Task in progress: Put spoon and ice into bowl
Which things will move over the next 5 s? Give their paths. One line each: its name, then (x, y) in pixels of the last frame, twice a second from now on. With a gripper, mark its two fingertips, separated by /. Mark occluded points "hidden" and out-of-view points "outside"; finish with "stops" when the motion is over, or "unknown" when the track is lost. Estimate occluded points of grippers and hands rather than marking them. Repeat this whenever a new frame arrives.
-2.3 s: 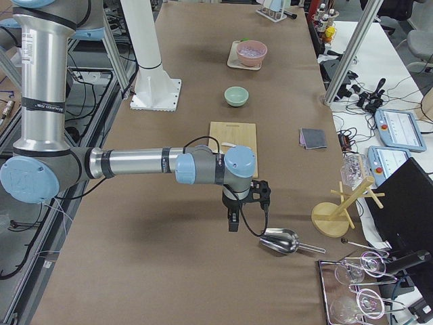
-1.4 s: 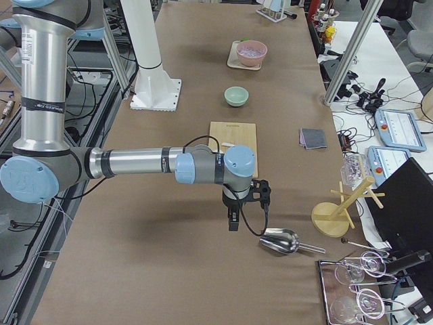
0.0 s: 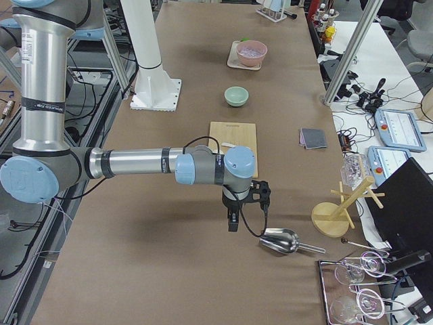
robot's left gripper: outside outside outside outside (258, 4)/(256, 9) (256, 20)/(254, 25) (251, 38)/(248, 43) (249, 46)/(247, 50) (248, 51)/(246, 54) stops
robot's right gripper: (232, 205)/(232, 228) (231, 205)/(232, 228) (232, 204)/(232, 227) (232, 203)/(232, 226) (240, 190)/(242, 213) (245, 184)/(249, 206) (246, 176)/(248, 198) (248, 168)/(250, 189) (250, 163)/(252, 183) stops

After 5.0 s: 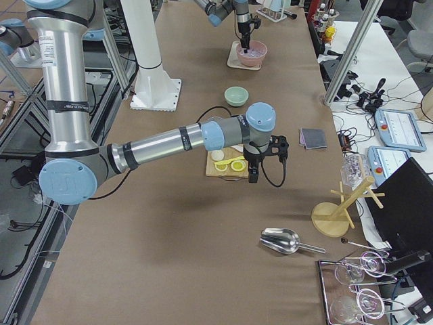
clear ice cube: (246, 52) (246, 52) (246, 52) (246, 52) (246, 52) (247, 50) (251, 45) (254, 41) (253, 46) (248, 59) (243, 72)
robot's left gripper: (247, 50)/(245, 54) (246, 51)/(245, 53) (246, 51)/(244, 53) (246, 51)/(245, 54) (246, 52)/(245, 54) (246, 52)/(245, 54) (246, 50)/(245, 52) (252, 40)/(251, 41) (258, 41)/(258, 42) (252, 58)/(253, 59) (242, 71)/(243, 72)
robot's right gripper: (250, 159)/(251, 180) (250, 159)/(251, 180) (250, 159)/(251, 180) (250, 160)/(251, 180) (250, 160)/(251, 180) (250, 158)/(251, 179) (250, 154)/(252, 175) (249, 144)/(251, 164) (249, 127)/(248, 144) (242, 126)/(240, 141) (240, 131)/(238, 144)

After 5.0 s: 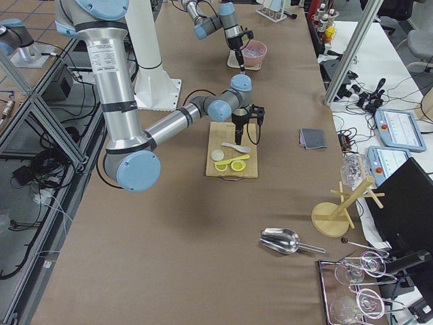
white spoon: (236, 147) (236, 147) (236, 147) (236, 147) (236, 147) (236, 145) (238, 135) (241, 126) (244, 117) (239, 107) (234, 98)
clear ice cube: (243, 72) (241, 74) (240, 75) (240, 75) (240, 75) (240, 75) (237, 73) hidden hidden hidden (235, 101)
robot's left gripper: (242, 71)/(243, 72) (240, 74)/(240, 74) (240, 74)/(240, 75) (240, 74)/(240, 75) (240, 74)/(240, 75) (240, 74)/(240, 75) (238, 77)/(238, 78) (238, 85)/(238, 86) (239, 88)/(239, 89) (239, 73)/(239, 77) (254, 49)/(253, 54)
robot's right gripper: (240, 131)/(238, 144) (237, 135)/(236, 146) (237, 139)/(236, 150) (236, 142)/(235, 151) (236, 144)/(235, 151) (235, 145)/(234, 148) (238, 134)/(237, 137) (241, 125)/(241, 129) (242, 116)/(242, 119) (239, 104)/(239, 107) (232, 96)/(232, 98)

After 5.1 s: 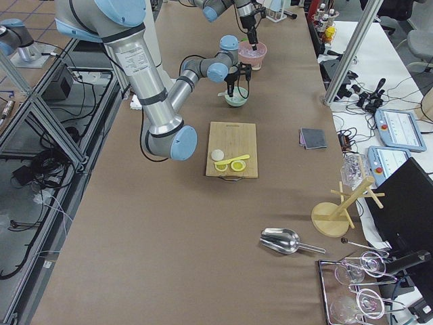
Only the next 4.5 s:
robot's left gripper: (256, 45)/(255, 50) (257, 39)/(256, 45) (257, 39)/(256, 45) (260, 35)/(258, 42) (264, 20)/(261, 26) outside/(257, 3) outside outside outside outside
robot's right gripper: (231, 94)/(231, 97) (228, 90)/(228, 93) (229, 89)/(228, 93) (238, 82)/(238, 94) (253, 108)/(258, 122) (252, 160)/(261, 178) (245, 199)/(252, 220) (236, 203)/(239, 226) (235, 200)/(238, 223) (236, 198)/(237, 221)

